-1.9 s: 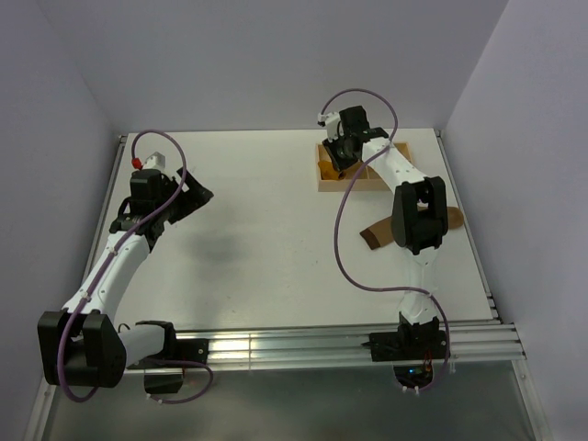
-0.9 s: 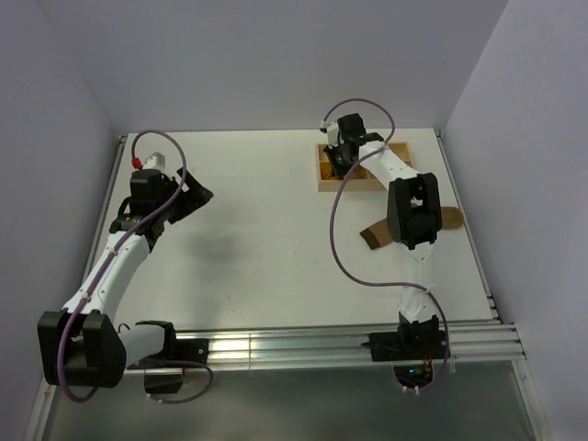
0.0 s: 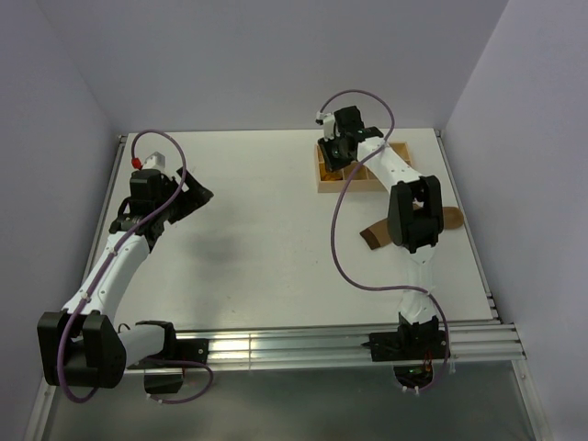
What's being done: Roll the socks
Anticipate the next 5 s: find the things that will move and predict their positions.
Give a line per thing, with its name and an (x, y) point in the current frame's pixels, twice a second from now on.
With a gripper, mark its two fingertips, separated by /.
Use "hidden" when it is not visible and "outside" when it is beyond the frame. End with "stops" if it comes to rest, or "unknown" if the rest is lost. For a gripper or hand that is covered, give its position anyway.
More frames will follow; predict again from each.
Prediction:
brown sock: (411, 221) (411, 221) (411, 221) (411, 221) (411, 221) (411, 221) (411, 221) (411, 221) (361, 225) (297, 238) (280, 243)
robot's left gripper: (190, 206)/(211, 193) (190, 206)/(211, 193) (190, 206)/(211, 193) (182, 201)/(205, 188) (148, 198)/(178, 184) (136, 220)/(168, 204) (135, 226)/(168, 209) stops
robot's right gripper: (326, 171)/(330, 169) (322, 171)/(325, 170) (321, 170)/(325, 168) (328, 157)/(341, 153) (363, 178)/(388, 177) (369, 219)/(398, 224) (366, 219)/(390, 227) (357, 224)/(379, 232) (319, 233)/(341, 236) (241, 270)/(262, 262) (253, 237)/(275, 226)

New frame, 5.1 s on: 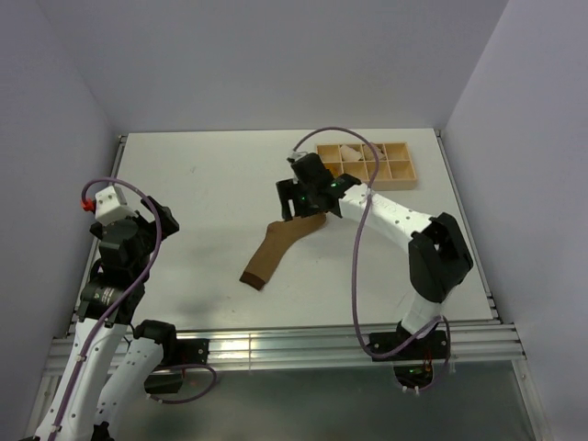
brown sock: (280, 243) (280, 242) (279, 236) (278, 235) (278, 235) (278, 235) (279, 235) (279, 233) (280, 228) stops
robot's left gripper: (134, 224)/(166, 208) (135, 225)/(167, 208) (135, 225)/(167, 208) (135, 225)/(168, 209) (136, 225)/(168, 209) (136, 225)/(168, 209) (137, 225)/(169, 209) (138, 225)/(170, 209) (175, 230)/(202, 218) (206, 258)/(226, 245) (227, 266)/(239, 259)
robot's right gripper: (283, 217)/(305, 211) (295, 226)/(311, 220) (287, 217)/(302, 211) (266, 223)/(282, 208) (258, 289)/(265, 270) (259, 287)/(265, 270) (257, 283)/(261, 273) (258, 276)/(258, 276) (260, 268)/(260, 268) stops

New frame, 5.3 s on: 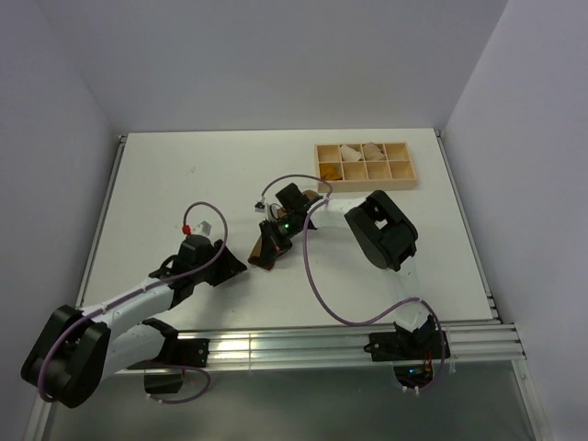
robot's left gripper: (235, 272)/(245, 266) (241, 264)/(251, 259) (246, 259)/(252, 255) (251, 255)/(252, 255) (252, 254)/(253, 254) (251, 254)/(253, 254) (251, 254)/(252, 254) (251, 255)/(252, 255) (251, 256)/(252, 255) (250, 257)/(252, 256) (239, 252)/(253, 246)
robot's right gripper: (260, 264)/(260, 264) (260, 264)/(261, 264) (261, 264)/(261, 264) (259, 259)/(264, 258) (269, 249)/(282, 243) (284, 253)/(298, 239) (269, 268)/(278, 251) (262, 279)/(267, 262) (259, 273)/(262, 262) (263, 266)/(264, 266) (262, 266)/(262, 266)

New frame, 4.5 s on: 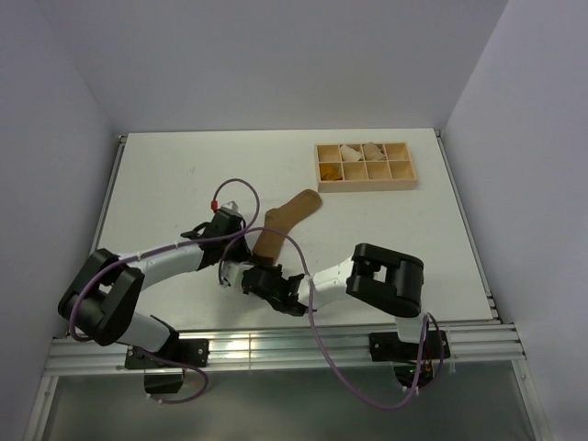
robot's left gripper: (250, 257)/(252, 256) (237, 251)/(253, 245) (219, 259)/(238, 247) (216, 259)/(234, 245) (231, 262)/(248, 251) (237, 258)/(253, 249) (245, 250)/(255, 244) (246, 250)/(260, 243) (244, 253)/(257, 247) (247, 251)/(256, 247) (253, 249)/(253, 249)

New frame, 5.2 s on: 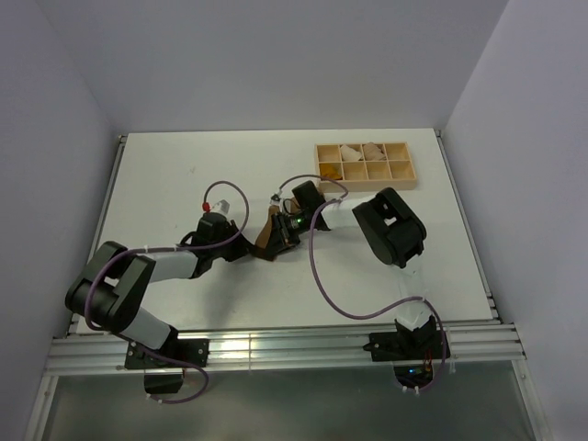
robot's left gripper: (254, 248)/(254, 248) (252, 249)/(252, 249) (249, 253)/(249, 253) (248, 254)/(248, 254) (249, 255)/(249, 255) (245, 254)/(252, 251) (226, 254)/(243, 244) (216, 255)/(233, 240) (231, 252)/(246, 242) (244, 257)/(257, 249) (249, 253)/(254, 250)
robot's right gripper: (265, 255)/(267, 255) (267, 251)/(277, 242) (261, 265)/(269, 249) (259, 270)/(263, 255) (259, 263)/(260, 260) stops

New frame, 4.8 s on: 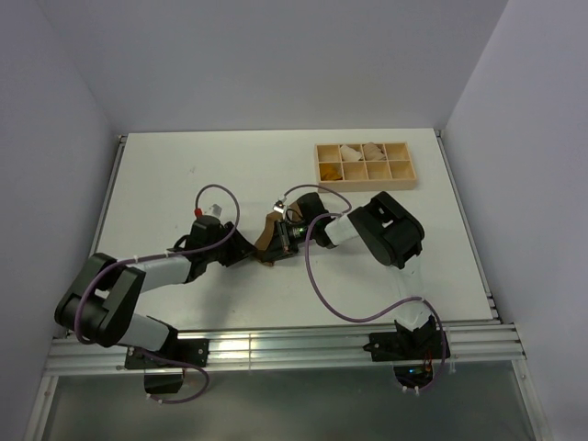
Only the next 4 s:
robot's left gripper: (247, 254)/(255, 248) (253, 251)/(253, 251) (250, 251)/(250, 251) (249, 251)/(249, 251) (249, 252)/(249, 252) (249, 252)/(249, 252) (249, 253)/(250, 252) (235, 254)/(249, 244) (230, 247)/(243, 236)
robot's right gripper: (262, 260)/(262, 260) (263, 259)/(265, 259) (266, 245)/(275, 236) (260, 268)/(266, 252) (259, 270)/(264, 254) (258, 265)/(260, 257) (259, 262)/(260, 262) (260, 261)/(261, 260) (267, 257)/(267, 257)

